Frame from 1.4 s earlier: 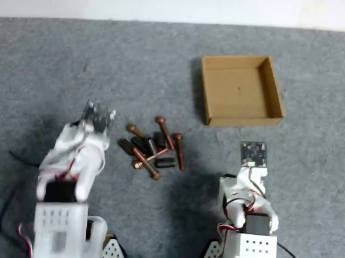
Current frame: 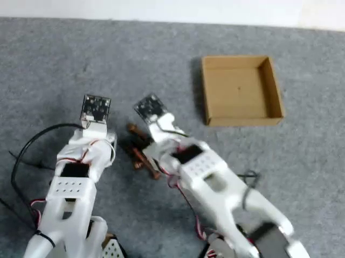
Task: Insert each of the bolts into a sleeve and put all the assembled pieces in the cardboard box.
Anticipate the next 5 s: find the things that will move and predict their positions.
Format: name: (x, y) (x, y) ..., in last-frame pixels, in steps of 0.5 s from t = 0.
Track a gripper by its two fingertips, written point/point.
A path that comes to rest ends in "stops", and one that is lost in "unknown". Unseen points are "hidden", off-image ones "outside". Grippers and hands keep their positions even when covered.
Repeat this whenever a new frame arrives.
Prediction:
copper bolt: hidden hidden (170, 132) (173, 130) (178, 128) hidden hidden hidden hidden hidden hidden
left gripper: (96, 141)/(102, 142) (96, 141)/(102, 142) (96, 141)/(102, 142) (96, 141)/(102, 142) (96, 141)/(102, 142) (96, 141)/(102, 142) (96, 141)/(102, 142) (108, 138)/(115, 139) (121, 136)/(131, 137) (129, 138)/(141, 136) (131, 139)/(144, 136)
right gripper: (161, 144)/(166, 141) (157, 142)/(162, 139) (152, 146)/(164, 139) (154, 145)/(167, 138) (157, 143)/(172, 137) (160, 141)/(172, 136) (162, 140)/(172, 135) (167, 138)/(176, 134) (170, 137)/(180, 133) stops

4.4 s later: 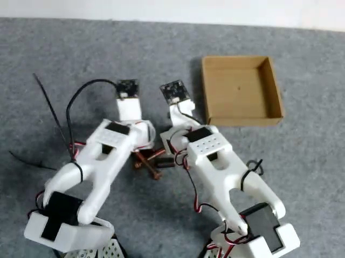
copper bolt: hidden hidden hidden hidden hidden hidden (120, 120) (115, 112) (110, 97) (133, 102) (139, 103)
left gripper: (128, 138)/(140, 137) (132, 139)/(144, 135) (129, 141)/(144, 137) (133, 138)/(148, 134) (137, 134)/(144, 133) (131, 131)/(138, 130) (117, 122)/(124, 120) (113, 115)/(121, 112) (108, 100)/(119, 97) (131, 105)/(143, 103) (136, 107)/(149, 105)
right gripper: (170, 137)/(180, 133) (169, 135)/(179, 132) (169, 135)/(179, 132) (169, 135)/(179, 132) (168, 135)/(178, 131) (167, 134)/(177, 130) (164, 130)/(175, 125) (163, 127)/(174, 121) (162, 130)/(174, 123) (156, 132)/(168, 124) (153, 134)/(166, 123)

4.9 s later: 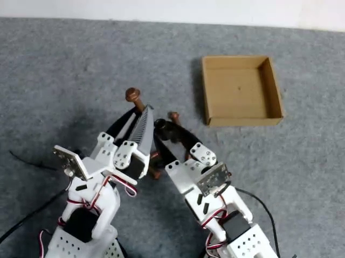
copper bolt: (139, 104) (136, 102) (149, 108) (148, 108) (146, 108) (145, 108) (146, 110) (149, 113) (153, 119) (157, 126) (162, 134)
black sleeve: (163, 129) (158, 135) (161, 138) (161, 138) (161, 138) stops
left gripper: (137, 108)/(149, 106) (134, 105)/(147, 103) (146, 111)/(160, 110) (145, 111)/(158, 110) (143, 112)/(156, 110) (142, 112)/(155, 110) (143, 113)/(156, 112) (145, 116)/(158, 115) (149, 121)/(161, 120) (139, 119)/(156, 116) (119, 113)/(146, 108)
right gripper: (154, 132)/(167, 122) (150, 139)/(163, 129) (153, 141)/(165, 132) (153, 141)/(165, 131) (153, 141)/(165, 131) (153, 141)/(164, 130) (154, 139)/(165, 129) stops

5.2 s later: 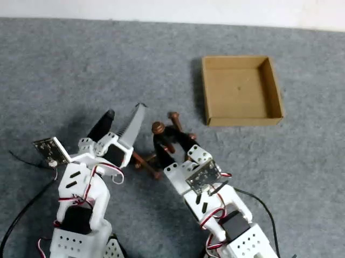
copper bolt: (164, 137) (164, 137) (183, 127) (220, 106) hidden hidden hidden hidden hidden (237, 92) (237, 92)
black sleeve: (163, 137) (164, 136) (183, 126) (221, 105) hidden hidden hidden hidden hidden (239, 88) (239, 88)
left gripper: (112, 111)/(142, 104) (112, 120)/(123, 118) (111, 120)/(114, 120) (111, 122)/(115, 121) (112, 127)/(115, 127) (111, 131)/(114, 132) (110, 135)/(114, 136) (109, 137)/(113, 138) stops
right gripper: (155, 138)/(168, 128) (156, 137)/(169, 128) (175, 127)/(187, 120) (214, 106)/(225, 107) (233, 94)/(243, 100) (233, 92)/(244, 98) (234, 90)/(246, 97) (220, 97)/(231, 102) (196, 110)/(205, 111) (172, 124)/(180, 120) (172, 128)/(180, 124)

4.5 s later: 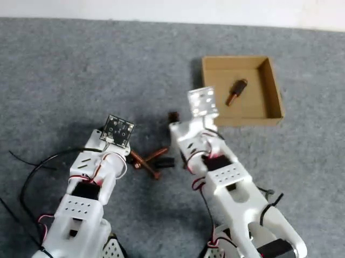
right gripper: (172, 124)/(180, 120) (172, 128)/(180, 124) (172, 131)/(181, 128) (169, 131)/(180, 127) (165, 130)/(178, 125) (162, 133)/(175, 127) (154, 132)/(168, 125) (153, 131)/(166, 125) (156, 136)/(169, 129) (157, 138)/(171, 131) (162, 135)/(174, 130)

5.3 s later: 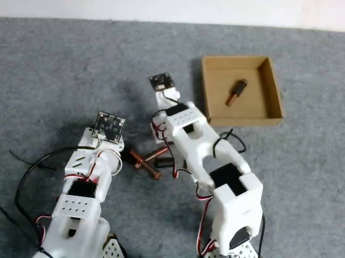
black sleeve: hidden hidden hidden hidden (187, 125) (199, 130) (212, 136) (224, 141) stops
left gripper: (104, 135)/(108, 137) (104, 135)/(108, 137) (104, 135)/(107, 136) (103, 135)/(107, 136) (102, 135)/(106, 136) (102, 127)/(107, 128) (102, 119)/(107, 120) (102, 112)/(107, 112) (147, 112)/(153, 113) (172, 118)/(183, 118) (166, 119)/(179, 117)
right gripper: (167, 134)/(178, 130) (168, 134)/(178, 131) (173, 132)/(183, 129) (178, 130)/(188, 127) (183, 128)/(194, 125) (195, 131)/(206, 129) (206, 134)/(218, 133) (217, 137)/(230, 137) stops

